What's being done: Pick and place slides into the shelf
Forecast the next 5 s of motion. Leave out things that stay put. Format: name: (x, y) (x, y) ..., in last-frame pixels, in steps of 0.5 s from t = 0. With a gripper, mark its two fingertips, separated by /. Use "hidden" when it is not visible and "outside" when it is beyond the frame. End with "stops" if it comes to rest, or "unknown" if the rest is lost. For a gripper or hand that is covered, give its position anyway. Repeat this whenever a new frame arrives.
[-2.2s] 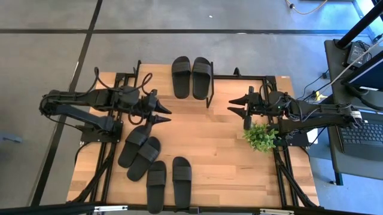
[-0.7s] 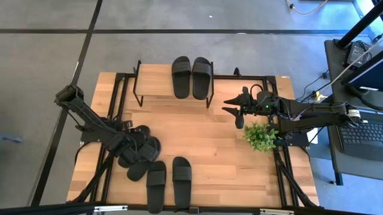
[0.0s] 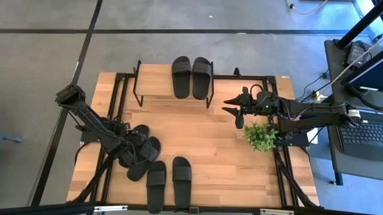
black slide sandal: (133, 146) (133, 146) (133, 146) (136, 147) (138, 148) (145, 143) (153, 127) (157, 119) (154, 118) stops
black slide sandal: (144, 159) (144, 159) (144, 159) (146, 159) (150, 160) stops
robot's left gripper: (134, 136)/(135, 143) (134, 136)/(136, 143) (135, 137)/(136, 142) (139, 140)/(139, 141) (140, 141)/(140, 142) (144, 134)/(144, 134) (149, 118)/(149, 118) (154, 110)/(154, 110) (153, 111)/(153, 111) (152, 111)/(153, 112) (151, 111)/(152, 115)

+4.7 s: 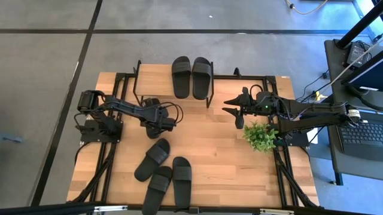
black slide sandal: (153, 118) (151, 118) (151, 118) (151, 118) (151, 118) (151, 118) (151, 117) (151, 112) (150, 105) (149, 99) (149, 95)
robot's left gripper: (152, 111)/(153, 112) (147, 110)/(149, 116) (159, 121)/(162, 127) (168, 132)/(169, 138) (160, 144)/(162, 150) (157, 141)/(159, 146) (154, 136)/(157, 141) (153, 130)/(156, 134) (152, 121)/(156, 125) (151, 116)/(156, 120) (149, 112)/(154, 115)

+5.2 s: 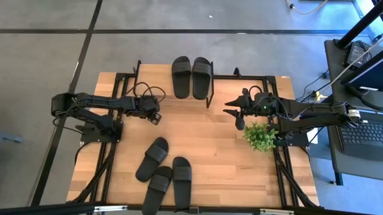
robot's left gripper: (149, 111)/(154, 114) (150, 114)/(155, 117) (155, 119)/(159, 123) (168, 130)/(169, 136) (163, 137)/(162, 145) (154, 149)/(153, 157) (152, 150)/(151, 157) (152, 154)/(151, 161) (152, 151)/(151, 157) (154, 146)/(153, 152) (155, 145)/(154, 151)

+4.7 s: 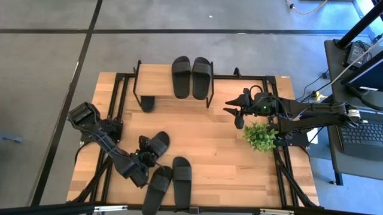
black slide sandal: (153, 153) (153, 153) (153, 152) (155, 148) (158, 145) (165, 140) (170, 130) (170, 122) (169, 118) (167, 113) (166, 111)
robot's left gripper: (155, 145)/(154, 151) (155, 145)/(154, 151) (156, 143)/(156, 149) (158, 139)/(158, 145) (161, 136)/(161, 139) (169, 131)/(169, 131) (172, 120)/(172, 120) (172, 114)/(172, 114) (170, 111)/(170, 111) (168, 106)/(168, 106) (167, 105)/(166, 105)
robot's right gripper: (223, 108)/(225, 104) (223, 108)/(225, 104) (224, 113)/(226, 108) (223, 112)/(224, 108) (222, 110)/(223, 106) (221, 107)/(222, 102) (221, 107)/(222, 102) (221, 106)/(222, 100) (223, 96)/(225, 92) (224, 92)/(227, 88) (224, 92)/(227, 88)

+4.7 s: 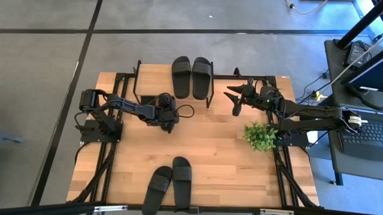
robot's left gripper: (168, 105)/(168, 105) (165, 105)/(165, 105) (165, 104)/(165, 105) (165, 103)/(164, 104) (165, 103)/(164, 104) (165, 103)/(165, 106) (166, 101)/(166, 106) (166, 109)/(167, 115) (168, 135)/(168, 141) (168, 135)/(169, 141) (166, 130)/(168, 135)

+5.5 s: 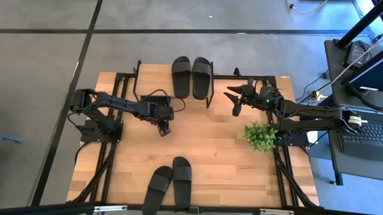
black slide sandal: (157, 191) (157, 191) (157, 191) (157, 191) (157, 191) (157, 191) (157, 191) (155, 182) (155, 176) stops
robot's left gripper: (164, 119)/(166, 124) (164, 113)/(166, 118) (165, 117)/(167, 122) (168, 127)/(169, 133) (160, 152)/(159, 159) (159, 168)/(157, 175) (157, 187)/(156, 195) (153, 176)/(152, 183) (153, 164)/(154, 171) (155, 167)/(156, 173) (157, 163)/(158, 170)

